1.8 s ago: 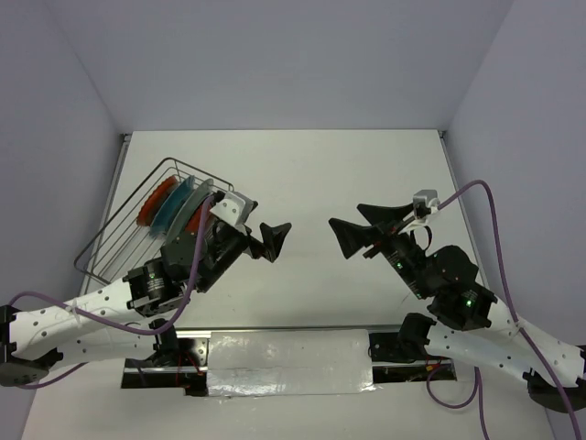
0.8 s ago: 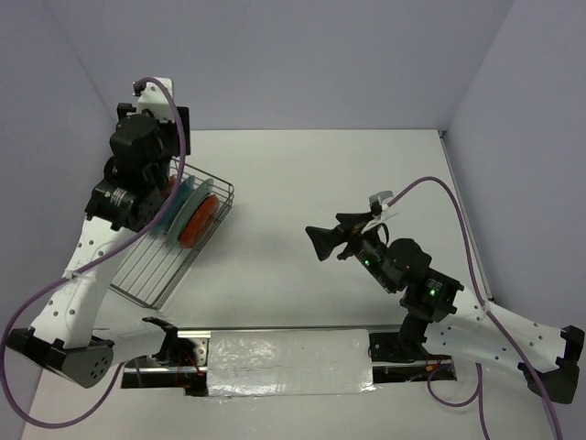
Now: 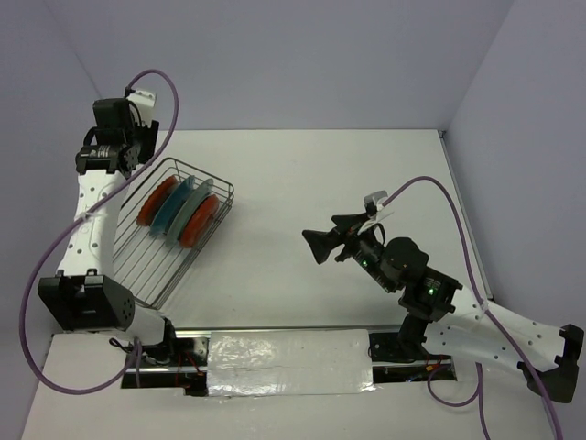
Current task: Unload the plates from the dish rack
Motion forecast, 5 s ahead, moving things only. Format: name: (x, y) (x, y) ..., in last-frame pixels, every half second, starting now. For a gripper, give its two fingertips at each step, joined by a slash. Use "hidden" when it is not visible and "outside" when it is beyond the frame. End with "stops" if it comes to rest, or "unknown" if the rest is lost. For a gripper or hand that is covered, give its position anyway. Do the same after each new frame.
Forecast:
red scalloped plate: (157, 201) (157, 201) (157, 201) (157, 201) (157, 201) (157, 201) (157, 200) (157, 198) (156, 195) (154, 190) (142, 175)
robot's left gripper: (122, 146)/(144, 151) (131, 172)/(148, 174) (137, 185)/(152, 187) (140, 192)/(156, 194) (142, 192)/(157, 194) (141, 195)/(156, 196) (144, 202)/(156, 203) (149, 203)/(155, 203) (148, 191)/(152, 191) (151, 187)/(154, 187) (159, 184)/(161, 183)

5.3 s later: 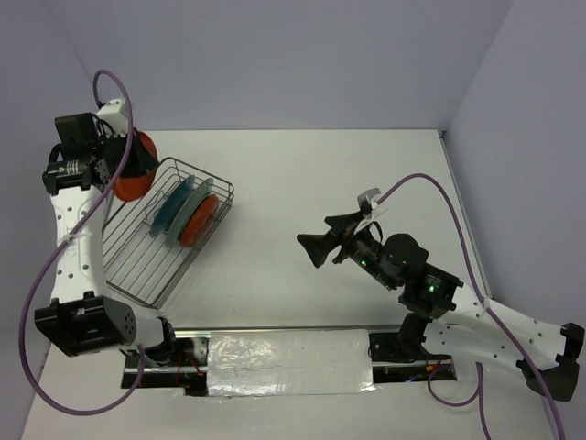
red scalloped plate: (135, 167) (190, 179) (246, 198) (283, 214) (280, 222) stops
robot's left gripper: (157, 162)/(157, 162) (227, 156)/(227, 156) (299, 192)/(299, 192) (302, 228)/(302, 228) (298, 238)/(300, 240) (304, 238)/(311, 247) (203, 129)/(219, 134) (147, 172)/(161, 173) (154, 190)/(168, 192) (159, 198)/(171, 199) (162, 200)/(174, 202)
robot's right gripper: (299, 234)/(325, 218) (314, 221)/(344, 215) (376, 207)/(401, 222) (379, 206)/(403, 222) (378, 204)/(399, 220) (377, 203)/(398, 219) (369, 202)/(387, 216) (365, 204)/(381, 215) stops

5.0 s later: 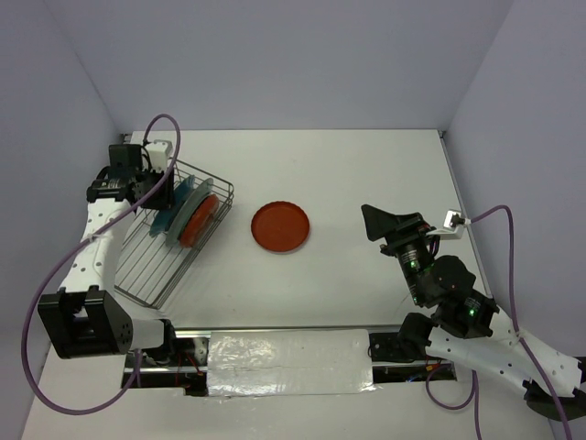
teal scalloped plate: (172, 205) (172, 205) (173, 203) (171, 202) (169, 201) (171, 195) (170, 172) hidden hidden (293, 212) (311, 238)
robot's left gripper: (162, 200)/(174, 202) (164, 201)/(174, 202) (170, 197)/(175, 198) (169, 195)/(174, 196) (167, 190)/(171, 191) (169, 180)/(171, 181) (164, 156)/(166, 157) (208, 151)/(211, 152) (279, 173)/(281, 175) (311, 236)/(313, 238) (329, 255)/(330, 258)
robot's right gripper: (364, 204)/(379, 214) (364, 204)/(379, 214) (364, 204)/(379, 214) (362, 204)/(378, 214) (361, 204)/(377, 214) (361, 204)/(377, 214) (361, 204)/(377, 214) (347, 205)/(367, 216) (347, 204)/(369, 215) (332, 213)/(358, 220) (320, 238)/(342, 242)

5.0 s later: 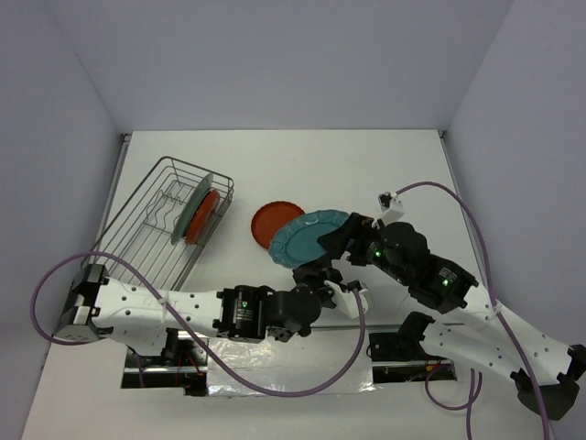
teal scalloped plate: (311, 238) (316, 240) (324, 226) (356, 177) (364, 153) (360, 170) (359, 176) stops
robot's left gripper: (329, 255)/(330, 258) (330, 265)/(331, 268) (314, 235)/(332, 267) (297, 240)/(319, 270) (288, 243)/(313, 268) (282, 241)/(308, 265) (280, 240)/(306, 263) (278, 239)/(305, 262) (278, 239)/(304, 262) (278, 241)/(304, 264) (272, 238)/(300, 259)
robot's right gripper: (320, 238)/(342, 242) (331, 233)/(333, 234) (345, 219)/(349, 221) (376, 171)/(378, 174) (381, 148)/(383, 151) (375, 165)/(377, 168) (373, 173)/(375, 176) (372, 165)/(377, 174) (372, 162)/(381, 178) (377, 164)/(388, 183) (387, 169)/(398, 188)

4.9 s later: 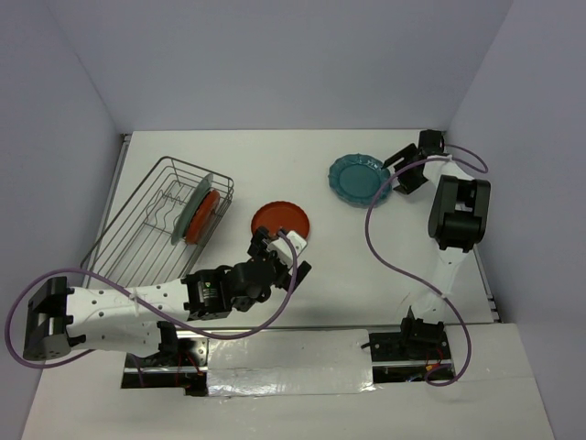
grey-green plate: (191, 208) (191, 208) (191, 208) (191, 208) (191, 208) (191, 208) (192, 208) (191, 205) (186, 196) (183, 169) hidden
robot's left gripper: (277, 240)/(304, 263) (254, 222)/(284, 240) (207, 155)/(234, 164) (168, 190)/(192, 196) (181, 200)/(200, 207) (181, 200)/(197, 206) (189, 203)/(194, 205) (191, 201)/(194, 203) (185, 191)/(189, 192) (185, 167)/(187, 167) (234, 162)/(236, 163)
robot's right gripper: (384, 169)/(396, 188) (381, 150)/(394, 170) (300, 227)/(317, 235) (296, 222)/(311, 227) (295, 224)/(310, 229) (295, 224)/(310, 229) (295, 223)/(310, 229) (295, 223)/(310, 229) (295, 224)/(310, 229) (296, 224)/(311, 229) (307, 209)/(327, 220)

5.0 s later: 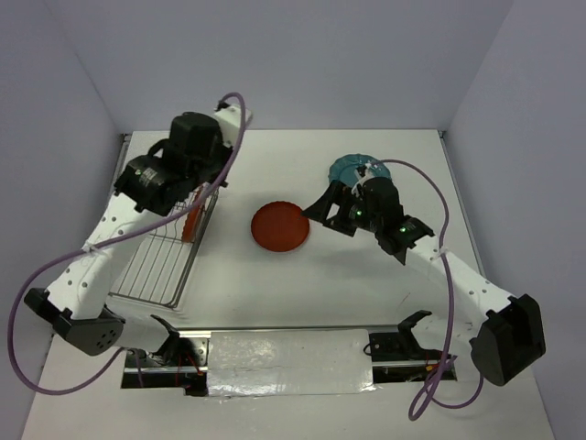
grey-green plate: hidden (303, 217) (311, 224) (315, 234) (308, 229) (327, 222) (349, 234) (354, 245) (354, 250) (354, 253) (355, 255)
robot's left gripper: (226, 162)/(229, 163) (295, 226)/(297, 228) (324, 238)/(325, 240) (335, 242)/(337, 244) (335, 248)/(336, 250) (324, 230)/(346, 261) (271, 221)/(299, 244) (258, 221)/(289, 241) stops
robot's right gripper: (304, 212)/(324, 222) (343, 195)/(360, 211) (337, 204)/(354, 217) (326, 219)/(342, 230) (328, 226)/(330, 228) (337, 214)/(339, 216) (366, 239)/(369, 241) (368, 247)/(370, 249) (366, 247)/(374, 256) (368, 251)/(382, 266) (377, 251)/(393, 269)

